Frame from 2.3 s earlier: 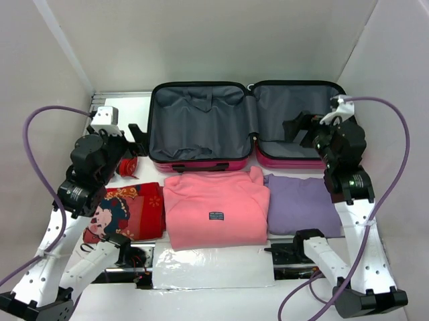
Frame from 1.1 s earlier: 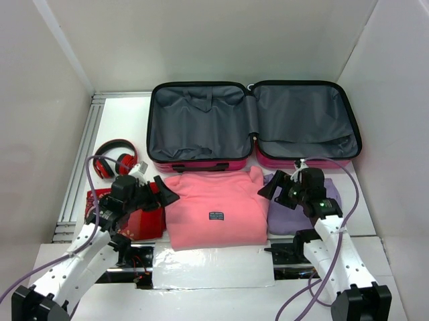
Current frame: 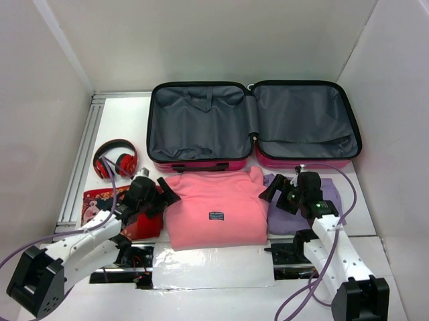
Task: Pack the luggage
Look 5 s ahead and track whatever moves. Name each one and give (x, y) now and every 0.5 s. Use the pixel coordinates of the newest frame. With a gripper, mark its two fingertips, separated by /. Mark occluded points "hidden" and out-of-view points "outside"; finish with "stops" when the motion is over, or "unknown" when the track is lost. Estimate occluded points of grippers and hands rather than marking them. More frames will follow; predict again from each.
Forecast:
pink folded sweatshirt: (216, 209) (216, 209) (216, 208) (214, 208) (209, 209) (207, 209) (208, 208) (206, 202) (202, 155) (201, 104) (201, 107)
robot's left gripper: (162, 208)/(178, 198) (158, 213)/(176, 204) (167, 211)/(182, 202) (174, 207)/(175, 206) (164, 204)/(166, 204) (165, 206)/(166, 205) (168, 205)/(169, 204) (169, 202)/(171, 201) (169, 138)/(171, 137) (154, 81)/(156, 81) (166, 95)/(168, 95)
robot's right gripper: (260, 196)/(276, 204) (261, 195)/(277, 205) (261, 193)/(277, 202) (259, 192)/(275, 201) (254, 196)/(268, 204) (245, 204)/(258, 209) (245, 203)/(247, 203) (237, 197)/(239, 197) (225, 138)/(228, 138) (239, 78)/(242, 79) (231, 94)/(233, 95)

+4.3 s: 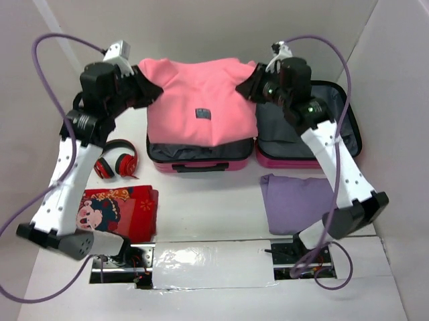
pink folded sweatshirt: (201, 102) (201, 106) (202, 109) (202, 112) stops
robot's left gripper: (158, 88)/(160, 88) (160, 87)/(162, 86) (167, 109)/(168, 108) (162, 105)/(177, 99) (144, 67)/(162, 62) (168, 110)/(177, 105) (168, 103)/(182, 98) (186, 110)/(203, 110) (229, 203)/(247, 206) (246, 206)/(264, 204) (260, 205)/(276, 197)
robot's right gripper: (238, 87)/(241, 88) (230, 89)/(232, 90) (231, 103)/(234, 104) (225, 99)/(240, 99) (240, 66)/(249, 65) (227, 109)/(230, 109) (223, 101)/(233, 99) (270, 93)/(295, 94) (284, 157)/(306, 166) stops

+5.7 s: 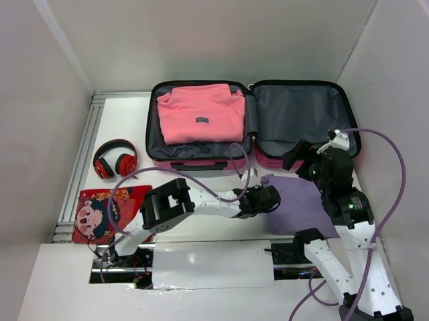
purple folded shirt: (302, 206) (267, 206) (239, 205) (232, 194) (225, 183) (216, 152) (203, 103) (200, 122) stops
robot's left gripper: (268, 202)/(270, 201) (238, 205)/(238, 205) (201, 209)/(201, 209) (194, 207)/(194, 207) (192, 204)/(192, 204) (175, 132)/(175, 132) (162, 80)/(162, 80) (170, 125)/(171, 124) (142, 85)/(161, 79) (84, 150)/(104, 135) (93, 171)/(112, 156)
robot's right gripper: (284, 154)/(306, 162) (272, 169)/(292, 176) (260, 186)/(278, 193) (246, 200)/(263, 204) (243, 196)/(245, 196) (227, 113)/(229, 113) (223, 75)/(225, 76) (219, 116)/(227, 117) (226, 72)/(245, 73) (177, 185)/(195, 181) (148, 207)/(167, 204)

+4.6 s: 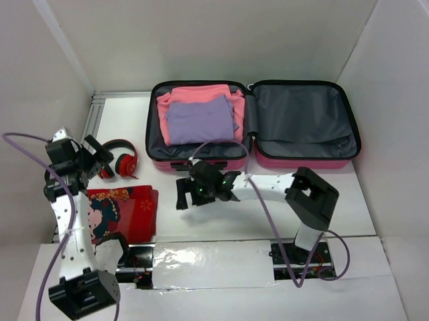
red cartoon-print garment: (115, 215) (115, 215) (147, 212) (187, 209) (213, 203) (210, 204) (207, 202) (198, 140) (199, 105) (202, 112) (202, 112)
robot's left gripper: (92, 168)/(110, 153) (94, 174)/(113, 159) (90, 173)/(109, 158) (124, 171)/(141, 163) (163, 206)/(181, 201) (174, 199)/(191, 196) (183, 200)/(185, 199) (168, 149)/(171, 149) (170, 83)/(172, 83) (176, 109)/(178, 108) (139, 82)/(157, 75)
robot's right gripper: (177, 206)/(195, 202) (141, 205)/(160, 203) (150, 201)/(150, 201) (212, 199)/(214, 199) (242, 193)/(245, 193) (235, 195)/(237, 195) (231, 193)/(233, 192) (220, 137)/(222, 136) (230, 75)/(232, 75) (225, 106)/(226, 107) (239, 74)/(257, 76)

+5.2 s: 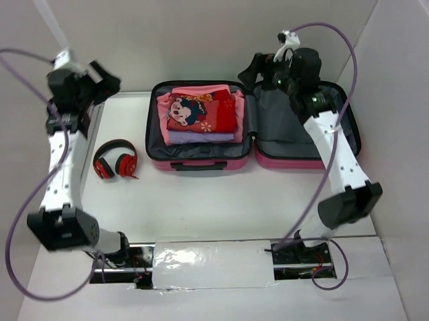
red and black headphones: (115, 159) (115, 159) (115, 159) (115, 159) (117, 159) (118, 156) (98, 104) (153, 96) (197, 122) (202, 134) (203, 137)
robot's left gripper: (100, 90)/(119, 79) (79, 156)/(95, 142) (87, 145)/(105, 140) (100, 147)/(116, 147) (104, 151)/(111, 151) (103, 149)/(107, 149) (70, 100)/(74, 100) (135, 77)/(138, 78) (183, 106)/(186, 108) (186, 120)/(189, 121) (186, 124)/(189, 125)
robot's right gripper: (239, 76)/(260, 74) (219, 126)/(237, 123) (224, 123)/(242, 120) (229, 122)/(246, 118) (230, 125)/(247, 121) (231, 124)/(249, 121) (254, 101)/(276, 103) (276, 102)/(297, 110) (282, 112)/(304, 120) (285, 126)/(306, 138) (291, 136)/(310, 150)

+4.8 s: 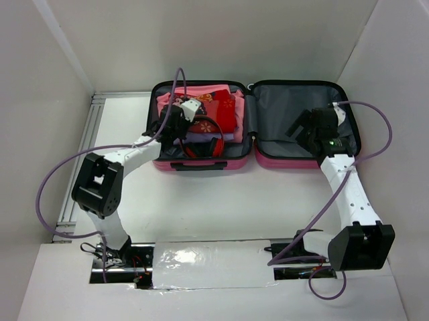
pink hard-shell suitcase: (253, 125) (253, 125) (253, 125) (253, 125) (253, 125) (253, 125) (252, 123) (250, 116) (242, 106) (223, 96) (251, 122)
robot's left gripper: (185, 125)/(187, 126) (188, 123)/(191, 125) (174, 113)/(193, 123) (167, 90)/(188, 98) (142, 118)/(161, 117) (131, 125)/(150, 122) (121, 138)/(141, 133) (119, 150)/(138, 143) (118, 154)/(136, 146) (123, 151)/(139, 145) (129, 151)/(145, 146)
robot's right gripper: (291, 132)/(310, 146) (293, 143)/(311, 158) (294, 148)/(310, 164) (313, 150)/(325, 169) (323, 157)/(335, 176) (332, 155)/(341, 169) (338, 159)/(338, 159) (340, 130)/(342, 132) (314, 103)/(321, 106) (232, 103)/(232, 103) (204, 117)/(204, 117)

